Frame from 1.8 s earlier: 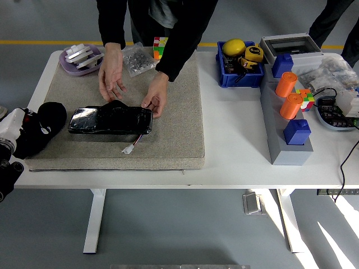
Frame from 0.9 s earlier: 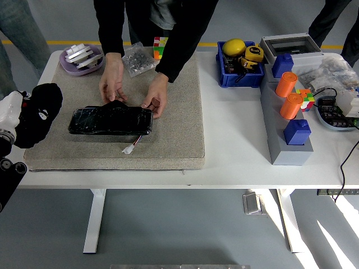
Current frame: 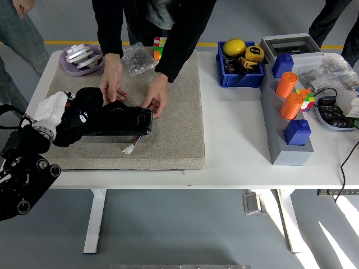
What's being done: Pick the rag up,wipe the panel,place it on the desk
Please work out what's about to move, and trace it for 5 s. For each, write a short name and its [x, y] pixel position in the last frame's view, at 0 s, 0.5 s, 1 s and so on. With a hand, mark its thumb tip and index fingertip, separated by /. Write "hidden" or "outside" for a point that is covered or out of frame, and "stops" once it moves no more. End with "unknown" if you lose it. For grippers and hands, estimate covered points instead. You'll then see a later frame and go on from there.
black rag: [78, 116] [111, 119] [139, 126] [137, 123] [112, 116] [81, 114] [70, 113] [70, 113] [103, 115] [134, 124] [145, 128]
robot hand: [88, 114]/[78, 98] [120, 120]/[113, 101] [147, 127]/[143, 106] [145, 124]/[141, 104] [120, 117]/[113, 98] [90, 113]/[80, 95] [79, 112]/[69, 94] [79, 112]/[68, 94] [111, 114]/[104, 96] [142, 124]/[137, 104] [153, 129]/[150, 108]
bystander's hand: [22, 18]/[26, 12] [11, 16]/[17, 15] outside outside outside outside outside outside outside outside outside

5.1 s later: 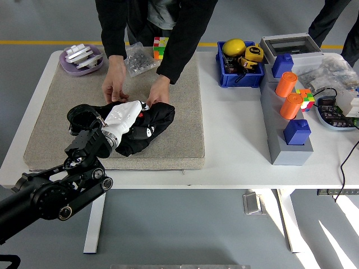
black rag: [146, 128] [120, 121] [95, 115] [75, 112] [89, 112] [123, 116] [144, 122] [127, 116] [102, 111] [74, 109] [53, 108]
robot hand: [154, 129]/[151, 109] [129, 123]/[121, 103] [103, 116]/[94, 97] [83, 112]/[74, 94] [97, 112]/[89, 94] [131, 117]/[126, 98] [152, 124]/[148, 103] [135, 118]/[130, 98] [110, 112]/[103, 93] [82, 108]/[73, 90] [61, 107]/[50, 90]

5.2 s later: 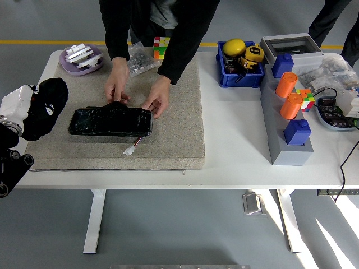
black rag: [46, 108] [44, 124] [47, 127] [45, 127] stops
robot hand: [54, 107]/[43, 90] [53, 122]/[43, 106] [58, 127]/[47, 109] [58, 122]/[47, 99] [54, 104]/[41, 85] [45, 87]/[32, 77] [38, 85]/[30, 80] [31, 87]/[25, 84] [17, 83]/[10, 80] [21, 86]/[14, 83] [28, 89]/[20, 85]
human hand on the left: [117, 101]/[111, 103] [116, 101]/[110, 103] [91, 104]/[86, 107] [87, 106]/[88, 109] [87, 106]/[85, 109] stops

